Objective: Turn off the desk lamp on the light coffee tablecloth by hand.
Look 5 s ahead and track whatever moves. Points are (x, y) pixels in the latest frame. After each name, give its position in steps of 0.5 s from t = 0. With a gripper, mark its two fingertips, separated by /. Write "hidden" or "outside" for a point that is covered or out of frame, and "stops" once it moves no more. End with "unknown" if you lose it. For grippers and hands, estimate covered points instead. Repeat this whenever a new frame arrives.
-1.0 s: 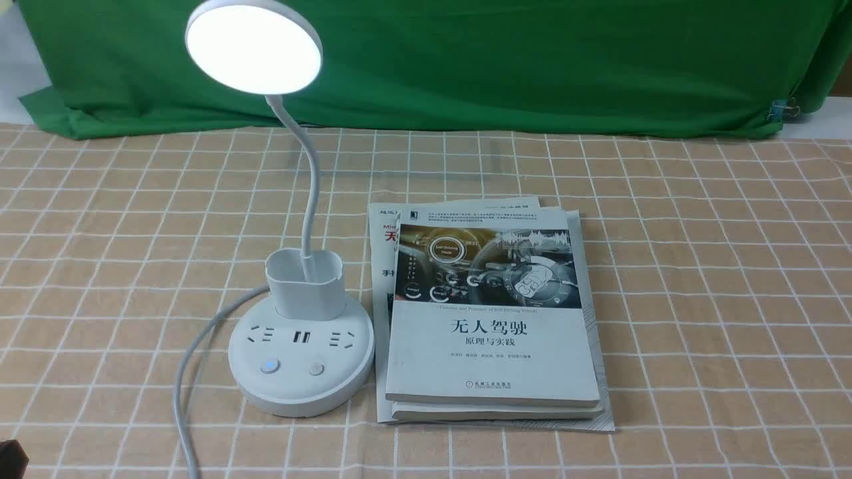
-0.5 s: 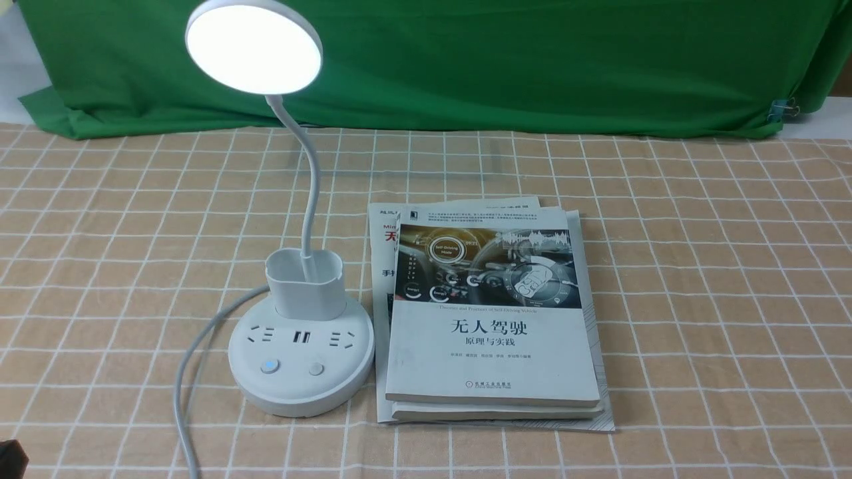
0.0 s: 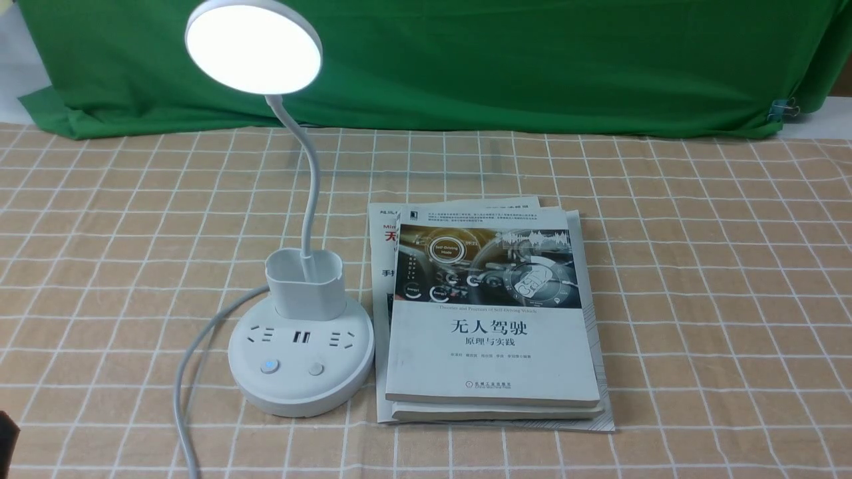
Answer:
robot's left gripper: outside outside (84, 429)/(84, 429) (246, 424)/(246, 424) (323, 375)/(323, 375) (326, 351)/(326, 351) (327, 363)/(327, 363) (324, 364)/(324, 364) (322, 349)/(322, 349) (265, 322)/(265, 322) (173, 413)/(173, 413)

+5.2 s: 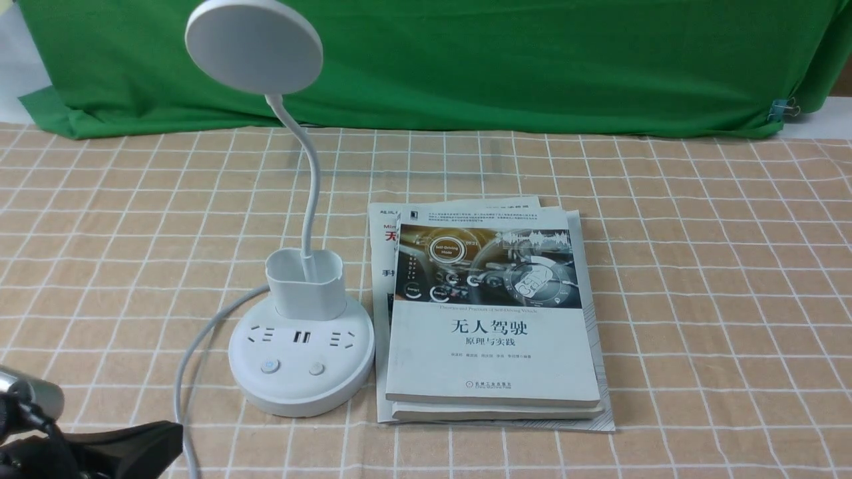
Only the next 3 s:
robot's left gripper: (168, 434)/(169, 434) (125, 404)/(127, 405) outside (23, 450)/(26, 450) stops

